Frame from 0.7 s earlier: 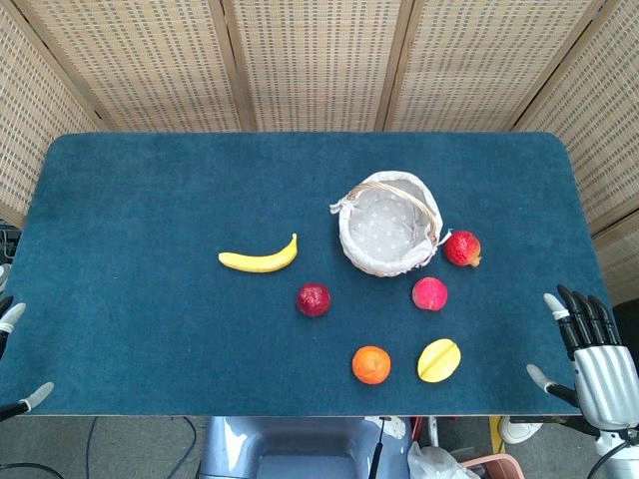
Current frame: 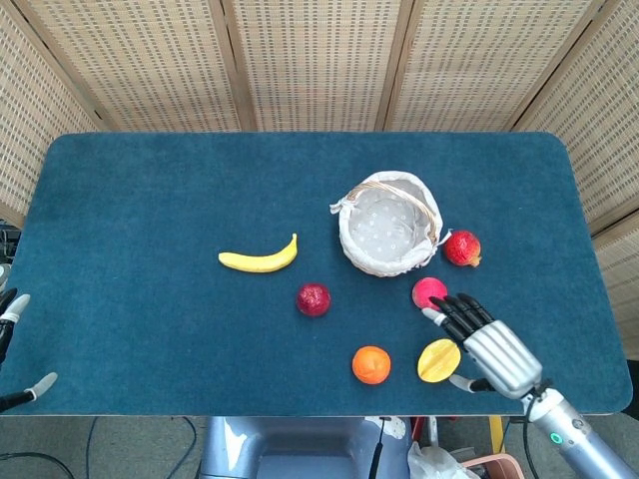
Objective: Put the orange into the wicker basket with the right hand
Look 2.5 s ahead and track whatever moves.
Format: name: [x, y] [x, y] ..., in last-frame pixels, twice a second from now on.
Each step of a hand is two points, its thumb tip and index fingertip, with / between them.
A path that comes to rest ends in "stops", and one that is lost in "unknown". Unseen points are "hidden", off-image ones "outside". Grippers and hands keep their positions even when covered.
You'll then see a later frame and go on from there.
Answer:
orange: [371, 365] [371, 365] [365, 351] [357, 292] [367, 232] [376, 225]
left robot hand: [55, 375]/[28, 296] [59, 368]/[36, 289] [62, 367]/[39, 289] stops
right robot hand: [451, 378]/[424, 310] [403, 390]/[360, 344] [375, 373]/[344, 339] [365, 316]/[340, 276] [377, 262]/[352, 213] [378, 261]/[357, 207]

